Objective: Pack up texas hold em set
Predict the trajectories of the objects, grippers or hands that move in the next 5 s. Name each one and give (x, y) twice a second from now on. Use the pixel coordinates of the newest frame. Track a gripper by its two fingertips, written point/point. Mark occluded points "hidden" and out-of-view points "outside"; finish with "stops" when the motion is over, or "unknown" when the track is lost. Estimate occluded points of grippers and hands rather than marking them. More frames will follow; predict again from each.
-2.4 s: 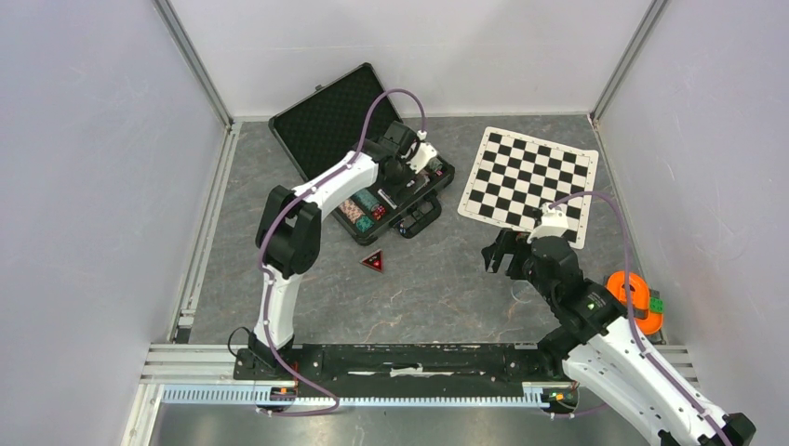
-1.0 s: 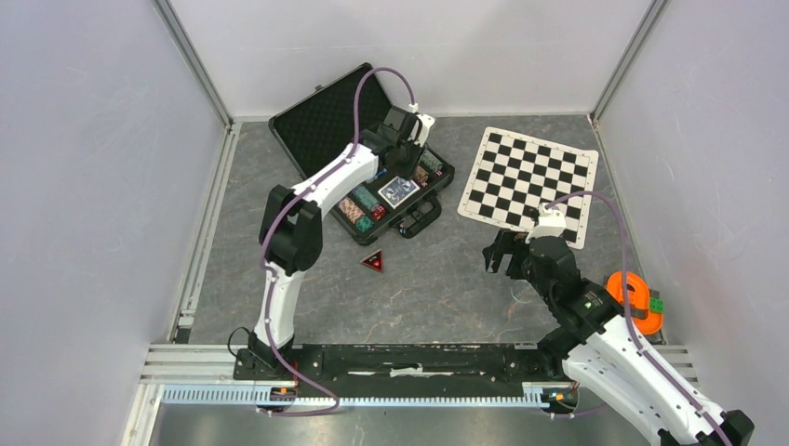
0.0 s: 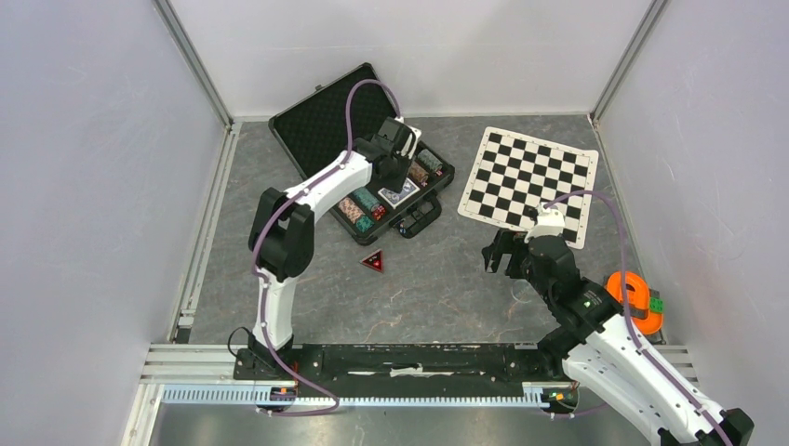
clear round dealer button: (524, 290) (524, 290) (524, 290) (524, 290) (523, 290) (496, 268) (445, 219) (400, 176) (382, 172) stops
robot's left gripper: (390, 186)/(399, 189) (390, 193)/(396, 196) (378, 201)/(398, 205) (349, 215)/(382, 216) (325, 237)/(356, 229) (344, 245)/(374, 239) (342, 251)/(372, 245) (331, 259)/(362, 252) (330, 261)/(361, 255) (339, 261)/(372, 258) (353, 262)/(386, 266)
robot's right gripper: (484, 249)/(519, 251) (489, 259)/(525, 263) (507, 273)/(543, 279) (506, 287)/(537, 293) (512, 289)/(534, 294) (503, 271)/(524, 274) (436, 214)/(456, 211) (390, 166)/(408, 163) (373, 167)/(395, 164) (391, 168)/(417, 160) (439, 201)/(472, 190)

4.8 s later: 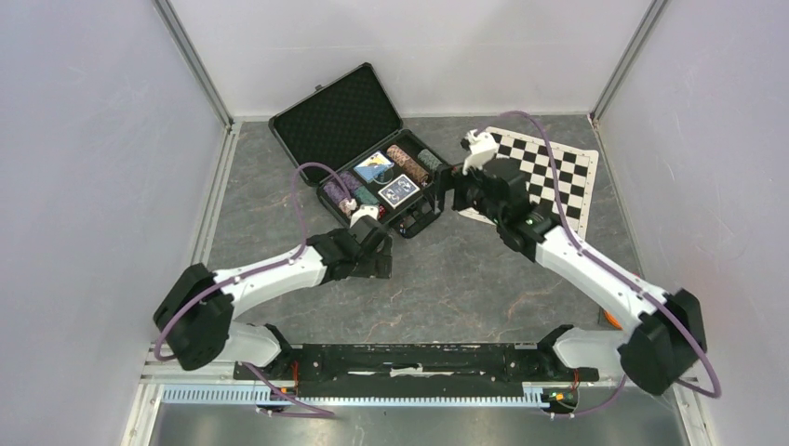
red and black triangular marker: hidden hidden hidden hidden (371, 266) hidden (374, 189) stops
robot's left gripper: (352, 264)/(385, 267) (352, 264)/(384, 267) (356, 260)/(384, 261) (357, 261)/(379, 260) (358, 256)/(381, 256) (364, 201)/(386, 200) (360, 182)/(381, 182) (345, 185)/(377, 184) (301, 163)/(333, 150) (264, 164)/(281, 140) (266, 154)/(274, 131)
robot's right gripper: (426, 189)/(457, 178) (459, 210)/(494, 201) (466, 211)/(501, 203) (466, 211)/(501, 203) (465, 213)/(500, 205) (469, 212)/(504, 205) (470, 217)/(506, 209) (464, 226)/(499, 220) (441, 218)/(468, 214) (421, 201)/(444, 197) (425, 207)/(436, 204)

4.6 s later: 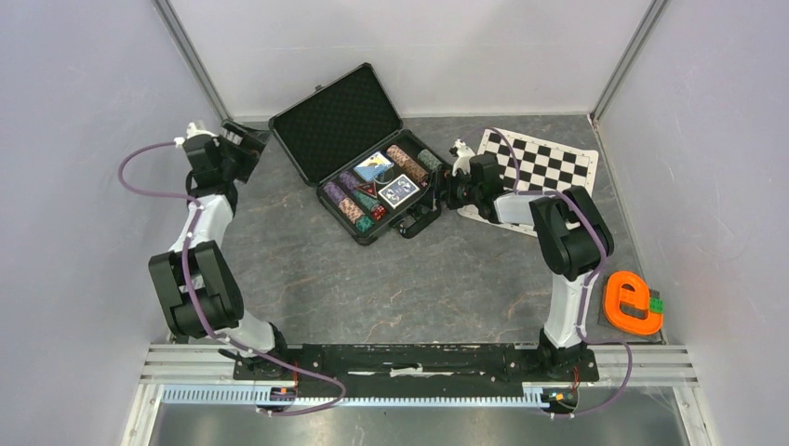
black poker case: (361, 154) (361, 154) (359, 153) (365, 158) (371, 164) (374, 166) (374, 166) (378, 169) (388, 183) (396, 197) (396, 197)
clear round dealer button: (382, 175) (382, 175) (381, 174) (385, 180) (390, 187) (392, 190) (392, 190) (392, 190) (392, 190) hidden hidden
robot's left gripper: (259, 157)/(271, 133) (267, 154)/(274, 131) (267, 155)/(275, 131) (270, 143)/(281, 119) (280, 131)/(290, 108) (293, 129)/(297, 106) (299, 123)/(294, 104) (304, 126)/(298, 108) (342, 158)/(337, 140) (367, 190)/(385, 185) (381, 208)/(396, 207)
robot's right gripper: (420, 201)/(442, 197) (429, 207)/(438, 205) (429, 204)/(437, 202) (434, 221)/(441, 219) (441, 228)/(448, 225) (449, 245)/(456, 242) (450, 250)/(458, 245) (446, 240)/(470, 228) (452, 229)/(480, 217) (457, 228)/(481, 221) (438, 246)/(453, 249)

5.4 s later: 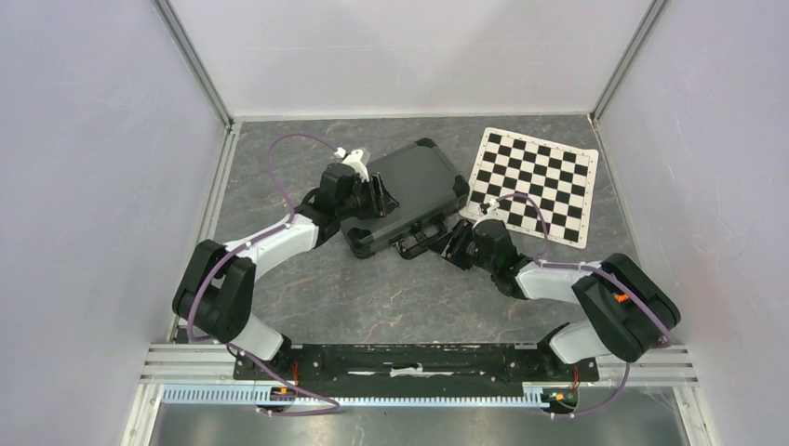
robot's right gripper: (429, 245)/(439, 251) (424, 246)/(430, 251) (421, 238)/(422, 239) (415, 230)/(415, 230) (411, 226)/(411, 227) (408, 223)/(412, 226) (410, 215)/(414, 217) (423, 220)/(424, 220) (420, 233)/(420, 233) (414, 232)/(414, 232) (420, 227)/(420, 227)

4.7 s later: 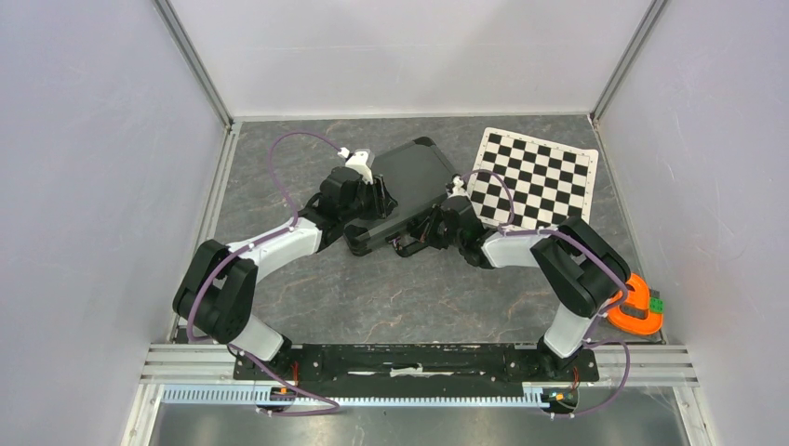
robot's left gripper: (384, 204)/(396, 204) (384, 204)/(397, 204) (384, 204)/(397, 204) (384, 203)/(397, 204) (385, 203)/(397, 204) (385, 203)/(398, 204) (370, 213)/(384, 214) (284, 213)/(318, 202) (253, 252)/(286, 238) (266, 227)/(298, 220) (278, 215)/(310, 212)
robot's right gripper: (414, 232)/(414, 232) (423, 221)/(423, 221) (419, 231)/(419, 231) (418, 230)/(418, 230) (418, 232)/(418, 232) (419, 231)/(419, 231) (455, 220)/(455, 220) (520, 237)/(557, 243) (538, 213)/(578, 220) (532, 220)/(570, 223) (538, 215)/(576, 220)

